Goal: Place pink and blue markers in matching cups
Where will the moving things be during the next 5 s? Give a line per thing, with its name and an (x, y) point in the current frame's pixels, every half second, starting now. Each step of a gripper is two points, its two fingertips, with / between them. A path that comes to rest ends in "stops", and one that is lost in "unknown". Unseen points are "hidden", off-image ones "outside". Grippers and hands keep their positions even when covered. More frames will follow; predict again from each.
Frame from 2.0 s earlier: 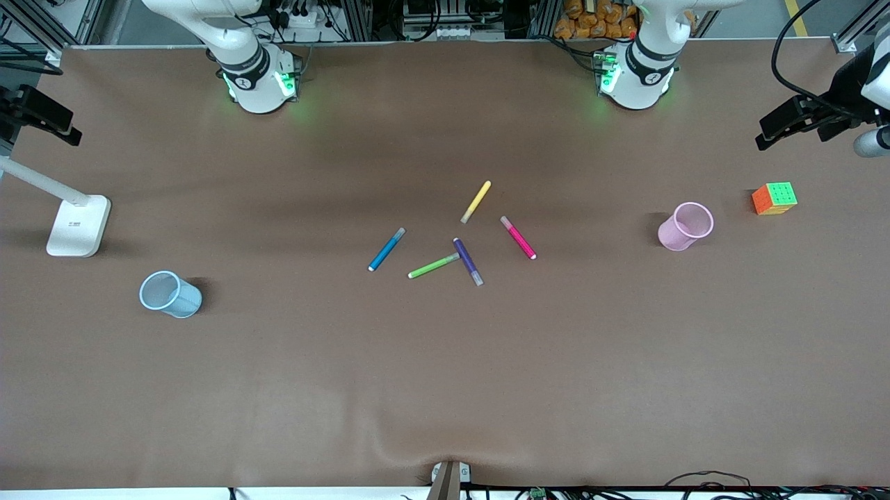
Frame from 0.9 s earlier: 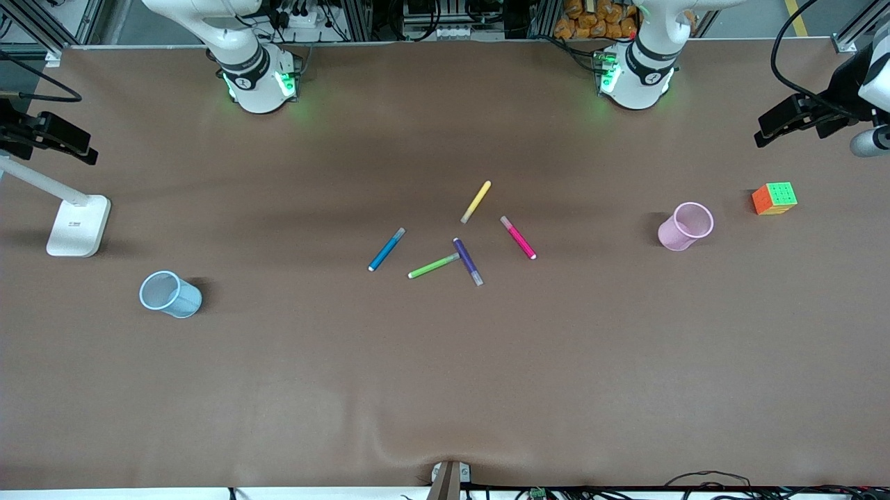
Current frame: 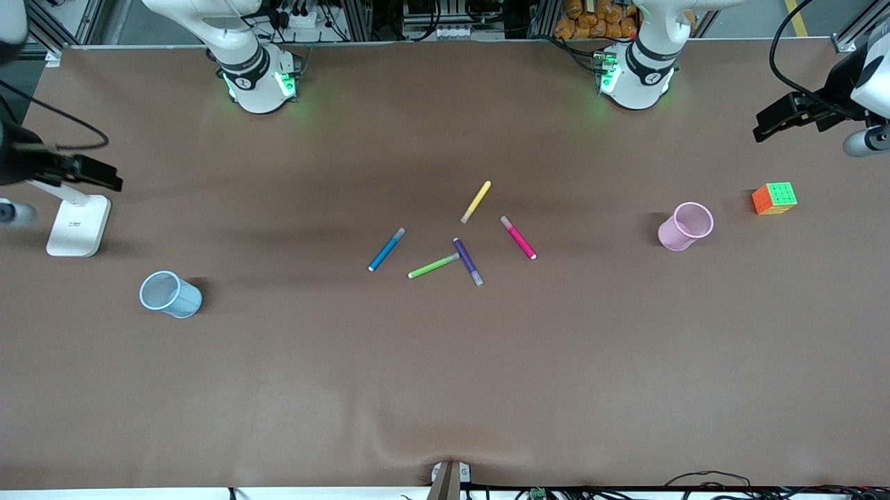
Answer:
robot's left gripper: (761, 139)/(819, 128) (767, 139)/(825, 127) (757, 151)/(814, 140) (751, 159)/(807, 148) (723, 164)/(776, 156) (665, 174)/(715, 163) (632, 175)/(681, 166) (597, 197)/(638, 184) (543, 209)/(578, 193) (539, 212)/(570, 195) (515, 219)/(543, 200)
robot's right gripper: (65, 182)/(120, 186) (89, 203)/(140, 207) (128, 204)/(173, 213) (159, 206)/(201, 219) (186, 206)/(227, 221) (213, 201)/(251, 221) (249, 199)/(285, 222) (290, 199)/(323, 224) (329, 198)/(360, 223) (363, 200)/(391, 224) (381, 204)/(408, 226)

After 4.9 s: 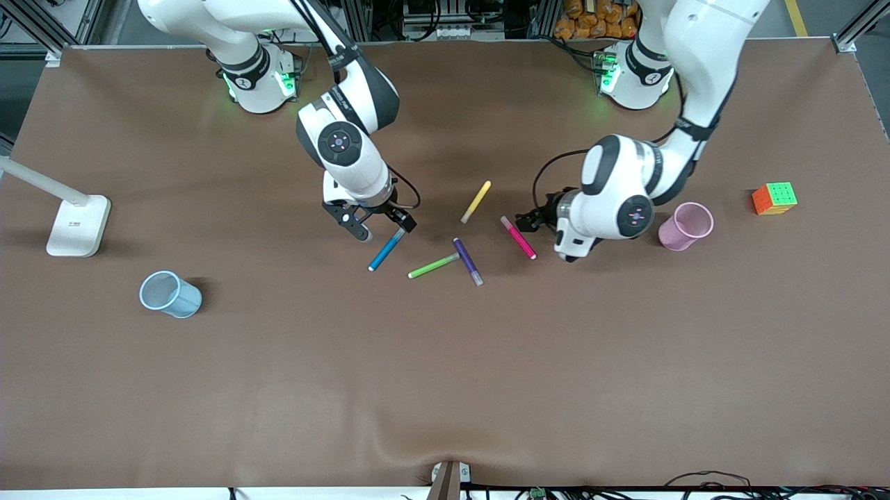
blue marker: (387, 250) (387, 250) (387, 250) (387, 250) (387, 250) hidden hidden hidden hidden (202, 256) (172, 256)
pink marker: (519, 237) (519, 237) (519, 237) (519, 237) (519, 237) (518, 238) (518, 239) (517, 240) (519, 246) (522, 253) (569, 271)
robot's left gripper: (520, 218)/(548, 198) (505, 230)/(531, 210) (502, 238)/(526, 216) (503, 238)/(526, 215) (502, 237)/(523, 215) (500, 231)/(515, 217) (500, 230)/(510, 220) (503, 228)/(507, 223) (502, 230)/(506, 226) (503, 243)/(507, 238) (542, 263)/(546, 257)
robot's right gripper: (380, 204)/(406, 226) (389, 204)/(414, 226) (398, 208)/(418, 225) (399, 211)/(414, 225) (395, 225)/(407, 236) (400, 229)/(404, 233) (390, 228)/(394, 232) (340, 222)/(345, 227) (270, 215)/(277, 220) (215, 218)/(221, 222) (182, 221)/(188, 225)

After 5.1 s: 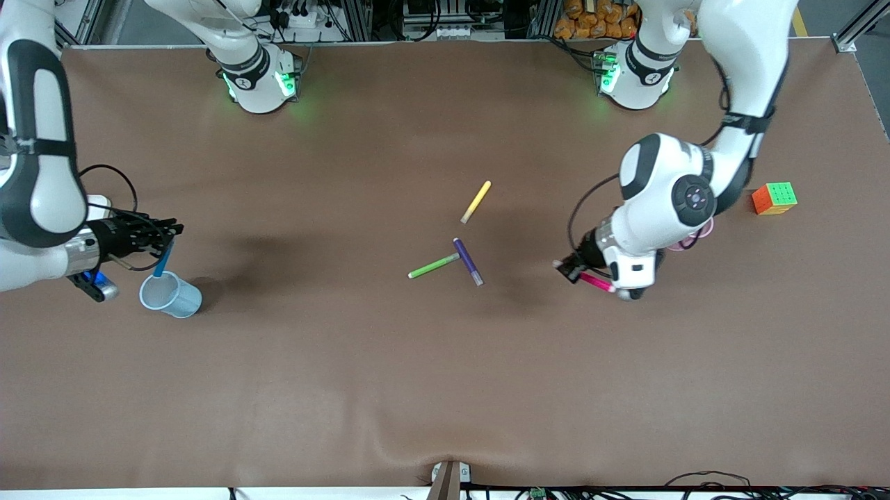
blue marker: (164, 256) (170, 265) (169, 270) (168, 275) (171, 284) stops
pink marker: (585, 276) (690, 291) (709, 256) (728, 221) (725, 213) (738, 206) (716, 201) (717, 207) (711, 210) (706, 211) (701, 214)
robot's left gripper: (564, 270)/(568, 265) (660, 287)/(664, 281) (691, 261)/(696, 256) (707, 225)/(711, 220) (706, 217)/(710, 212) (721, 213)/(723, 206) (707, 205)/(708, 199) (708, 213)/(709, 206) (704, 214)/(704, 208) (702, 215)/(702, 208) (694, 218)/(694, 211)
robot's right gripper: (175, 223)/(181, 227) (180, 236)/(185, 240) (176, 241)/(181, 245) (176, 246)/(181, 250) (170, 248)/(179, 255) (153, 244)/(179, 266) (134, 245)/(163, 265) (114, 235)/(147, 253) (104, 210)/(145, 224) (69, 178)/(123, 191) (55, 172)/(109, 180)

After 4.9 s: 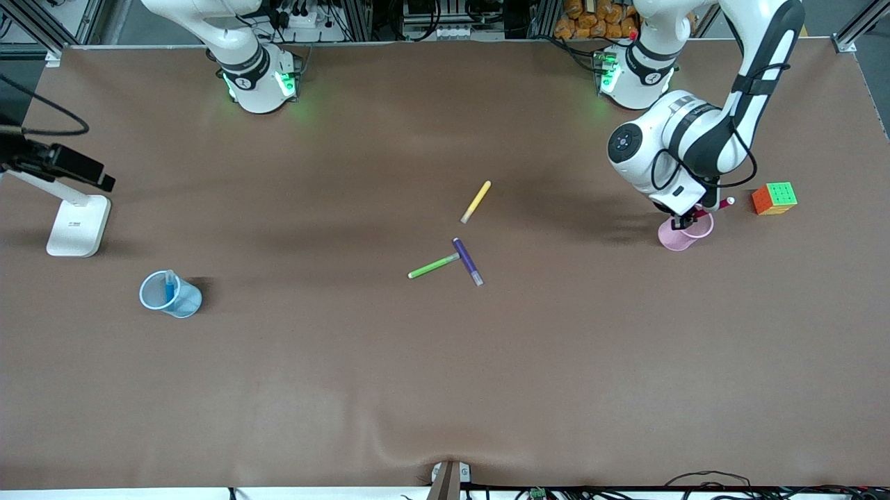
robot's left gripper: (695, 217)/(695, 211) (698, 221)/(698, 201) (701, 225)/(701, 188) (694, 219)/(695, 179) (706, 204)/(710, 155) (748, 208)/(771, 157) (759, 257)/(793, 212) (801, 279)/(847, 240) (812, 242)/(859, 215) (765, 196)/(816, 181) (755, 160)/(812, 152)
robot's right gripper: (59, 177)/(112, 186) (37, 155)/(95, 160) (4, 153)/(64, 154) (10, 153)/(70, 153) (21, 142)/(81, 141) (22, 142)/(82, 140) (20, 141)/(81, 140) (17, 146)/(79, 144) (23, 148)/(86, 146) stops

